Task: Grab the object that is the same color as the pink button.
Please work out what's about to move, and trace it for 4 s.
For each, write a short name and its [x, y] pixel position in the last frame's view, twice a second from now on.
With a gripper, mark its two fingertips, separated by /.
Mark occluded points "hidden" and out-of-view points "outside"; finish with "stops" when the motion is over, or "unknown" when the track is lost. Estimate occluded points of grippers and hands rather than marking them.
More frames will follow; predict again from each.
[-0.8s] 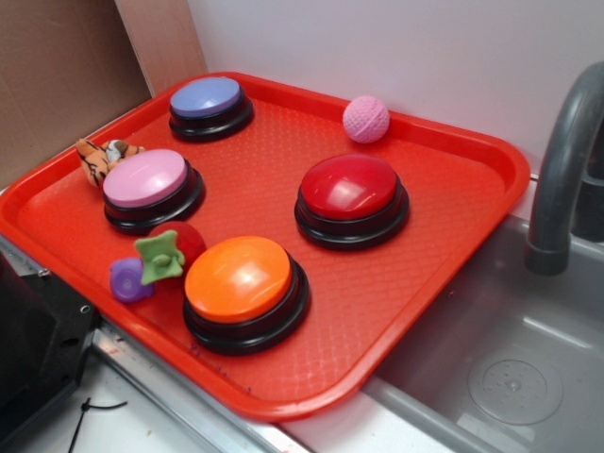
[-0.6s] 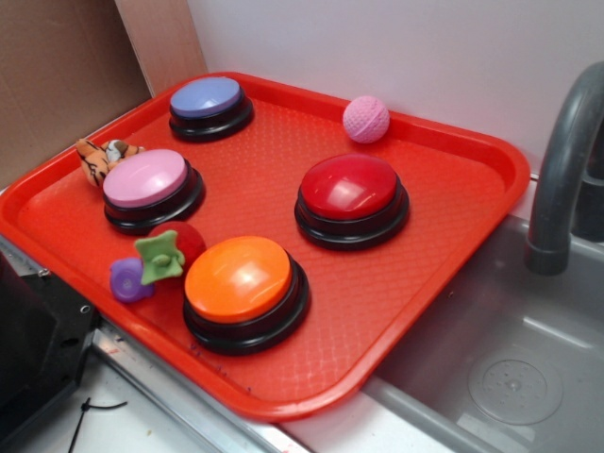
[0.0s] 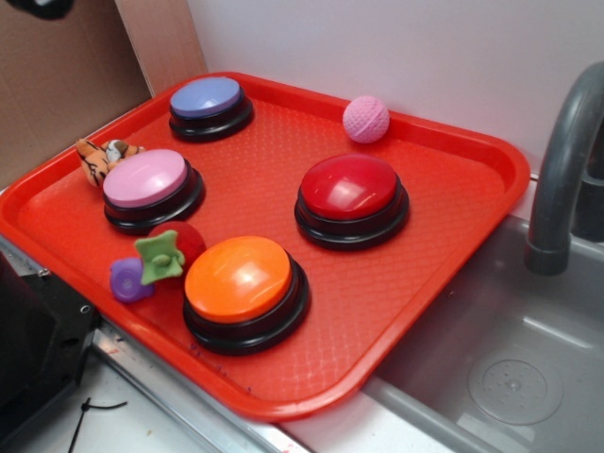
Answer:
pink dimpled ball: [366, 119] [366, 119] [366, 119] [366, 119] [366, 119] [368, 121] [307, 96] [230, 64] [183, 45]
robot's right gripper: outside/[67, 8] [152, 39]/[199, 55] [247, 64]/[300, 77] [319, 85]/[368, 103] [346, 107]/[393, 129] [358, 119]/[397, 141] [346, 123]/[376, 137] [265, 62]/[297, 71] [142, 56]/[178, 64]

